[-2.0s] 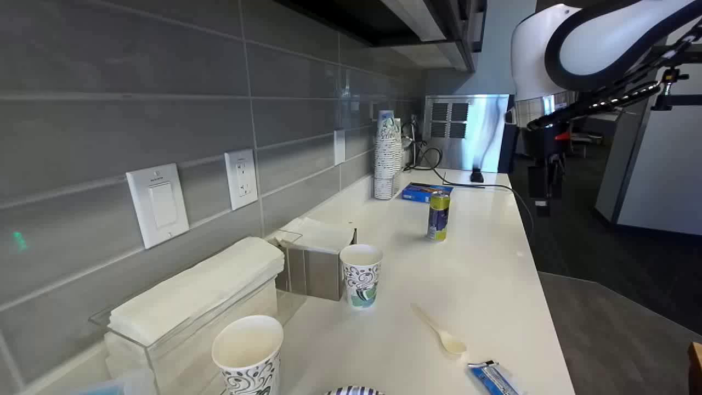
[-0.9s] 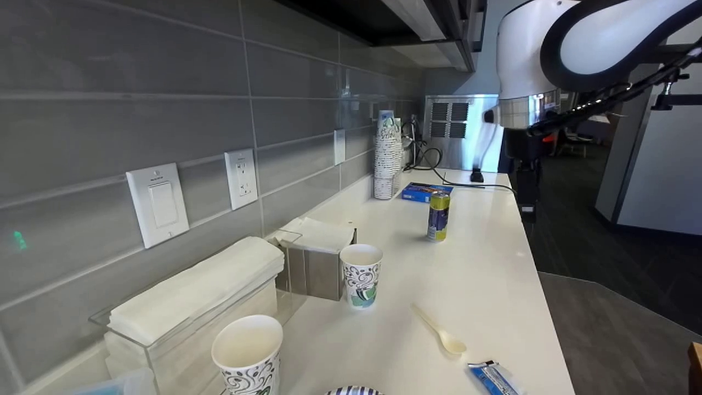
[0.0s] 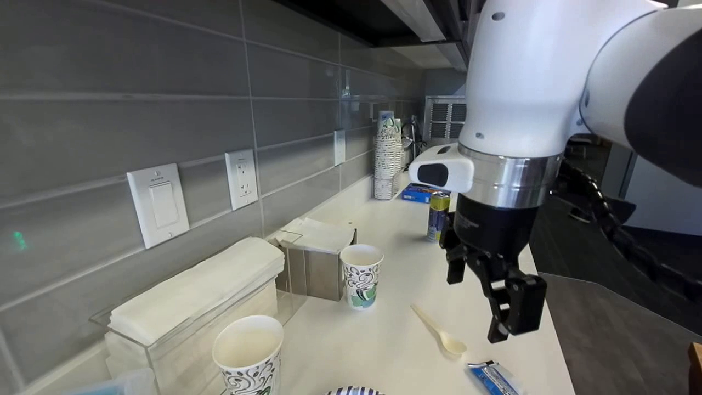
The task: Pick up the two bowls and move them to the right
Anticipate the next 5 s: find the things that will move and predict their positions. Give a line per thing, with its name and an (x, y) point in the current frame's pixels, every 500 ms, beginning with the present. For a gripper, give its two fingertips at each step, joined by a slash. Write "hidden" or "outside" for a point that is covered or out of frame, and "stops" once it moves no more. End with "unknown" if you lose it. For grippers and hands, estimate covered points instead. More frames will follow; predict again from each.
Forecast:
gripper: (454, 281)/(493, 332) (447, 299)/(495, 355) (446, 299)/(494, 355) (401, 342)/outside outside outside outside outside outside outside outside

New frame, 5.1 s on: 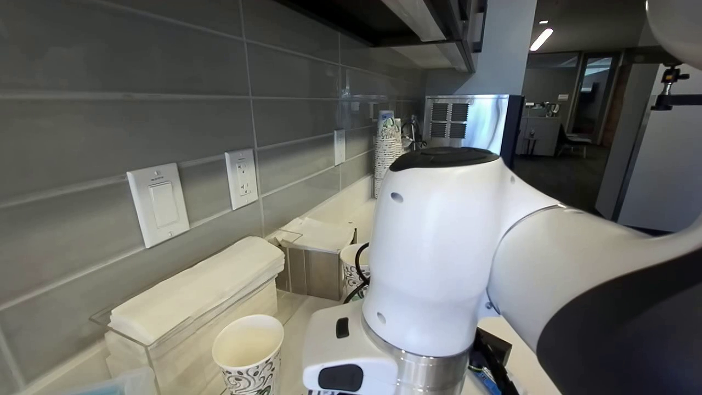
blue patterned paper bowl with brown pieces: (354, 394) (354, 394) (354, 394) (354, 394) (355, 394) (357, 394) (367, 389) (382, 372) (410, 338) (448, 295) (465, 268)
blue patterned paper bowl with brown pieces: hidden hidden hidden hidden hidden hidden hidden hidden (448, 380) (478, 335) (489, 304)
gripper: outside outside outside outside outside outside outside outside (428, 349)/(430, 352) (462, 297)/(464, 300) (476, 269)/(477, 271)

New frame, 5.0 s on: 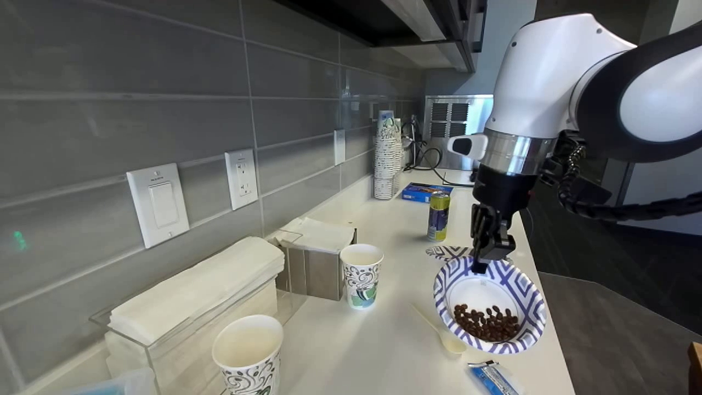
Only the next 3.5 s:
blue patterned paper bowl with brown pieces: (465, 268) (467, 258) (474, 240) (464, 241) (444, 244) (436, 245) (429, 246) (424, 247)
blue patterned paper bowl with brown pieces: (489, 304) (482, 287) (465, 251) (448, 249) (421, 248) (408, 252) (398, 257) (389, 261)
gripper: (476, 269)/(477, 271) (473, 257)/(474, 259) (469, 232)/(469, 233) (459, 236)/(458, 236) (437, 238)/(436, 239) (415, 246)/(414, 247) (408, 249)/(402, 251) (413, 246)/(396, 254)

